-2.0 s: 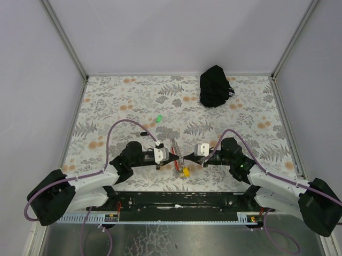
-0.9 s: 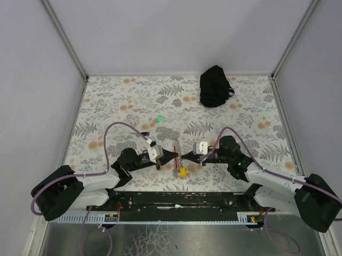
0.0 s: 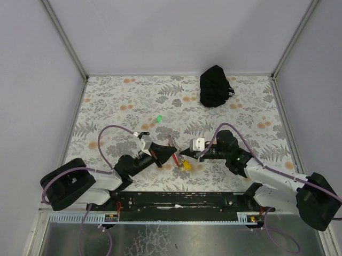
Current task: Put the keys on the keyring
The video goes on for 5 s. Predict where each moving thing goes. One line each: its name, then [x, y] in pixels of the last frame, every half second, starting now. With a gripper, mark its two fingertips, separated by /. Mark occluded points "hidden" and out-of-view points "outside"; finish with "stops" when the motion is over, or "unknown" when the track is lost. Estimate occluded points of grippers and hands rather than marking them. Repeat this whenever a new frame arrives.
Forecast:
metal keyring holder with red handle and tagged keys: [177, 154] [182, 158] [182, 163] [182, 161] [183, 160] [182, 157] [180, 155] [180, 153] [180, 152] [183, 156] [184, 158]
robot's left gripper: [176, 147]/[176, 148] [173, 144]/[176, 148] [178, 149]/[179, 155] [182, 154]/[182, 159] [183, 157]/[183, 157] [181, 152]/[181, 153] [179, 150]/[179, 150] [179, 147]/[180, 147] [179, 144]/[179, 145] [176, 146]/[178, 150] [182, 150]/[183, 157]

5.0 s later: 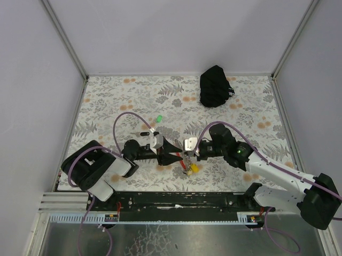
metal keyring holder with red handle and tagged keys: [184, 158] [184, 159] [185, 159] [182, 154] [181, 152] [181, 152] [180, 153] stops
robot's left gripper: [182, 150]/[183, 157] [184, 153]/[184, 157] [185, 155]/[185, 155] [181, 149]/[181, 149] [181, 147]/[181, 148] [180, 148]/[180, 148] [180, 148]/[180, 148] [180, 148]/[180, 148] [181, 149]/[181, 149] [179, 146]/[179, 147] [176, 144]/[176, 144]
robot's right gripper: [185, 153]/[185, 153] [184, 154]/[184, 154] [184, 154]/[184, 154] [184, 153]/[184, 153] [185, 154]/[185, 147] [182, 153]/[182, 145] [179, 152]/[179, 145] [182, 148]/[182, 147] [182, 148]/[182, 148] [182, 148]/[182, 148] [180, 148]/[180, 148]

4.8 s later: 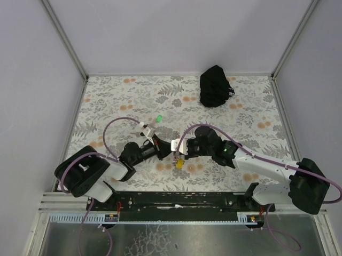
metal keyring holder with red handle and tagged keys: [177, 152] [178, 153] [178, 154] [177, 155] [178, 156] [178, 157] [178, 158] [178, 159] [177, 159] [176, 156] [176, 154]
robot's left gripper: [177, 145]/[177, 145] [176, 144]/[176, 144] [174, 142]/[175, 143] [173, 142]/[176, 147] [176, 145]/[179, 150] [179, 149]/[180, 156] [180, 151]/[180, 158] [180, 155]/[180, 155] [178, 151]/[178, 152] [176, 148]/[176, 149] [176, 148]/[176, 149]
robot's right gripper: [180, 148]/[180, 148] [179, 149]/[179, 149] [181, 148]/[181, 148] [183, 150]/[183, 150] [183, 152]/[183, 152] [182, 154]/[182, 154] [182, 156]/[182, 156] [182, 156]/[182, 156] [182, 154]/[182, 154] stops

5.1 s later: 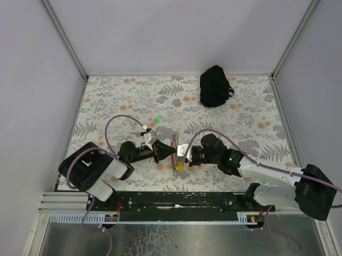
robot's left gripper: [176, 149]/[177, 149] [177, 153]/[177, 154] [177, 154]/[177, 155] [177, 155]/[177, 155] [177, 155]/[177, 155] [177, 155]/[177, 156] [178, 154]/[178, 157] [175, 146]/[176, 150] [177, 149]/[179, 154] [177, 147]/[180, 152] [173, 146]/[176, 151]

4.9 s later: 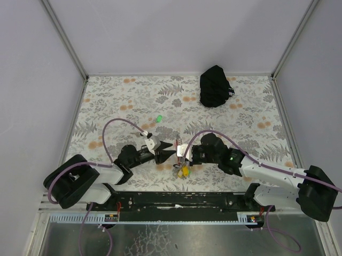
robot's left gripper: [173, 145]/[176, 150] [177, 154]/[178, 159] [177, 154]/[178, 159] [178, 154]/[179, 158] [178, 154]/[179, 159] [180, 156]/[180, 159] [180, 155]/[181, 158] [180, 154]/[180, 154] [183, 153]/[183, 153] [181, 156]/[181, 156] [181, 155]/[181, 155]

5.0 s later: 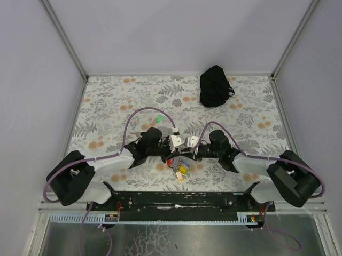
metal keyring holder with red handle and tagged keys: [177, 161] [176, 159] [175, 157] [174, 156] [173, 156] [173, 157] [173, 151] [176, 153] [175, 155] [175, 157] [175, 159]
robot's left gripper: [181, 155]/[181, 155] [180, 156]/[180, 156] [172, 152]/[173, 155] [171, 149]/[172, 153] [173, 151]/[174, 155] [174, 152]/[174, 153] [174, 147]/[174, 148] [179, 149]/[179, 149] [177, 151]/[177, 152] stops
robot's right gripper: [181, 154]/[181, 151] [180, 155]/[180, 154] [180, 154]/[180, 154] [177, 152]/[177, 152] [176, 152]/[176, 152] [175, 153]/[175, 153] [178, 151]/[178, 147] [181, 153]/[181, 147] [181, 155]/[182, 150] [181, 148]/[181, 148] [184, 147]/[186, 142]

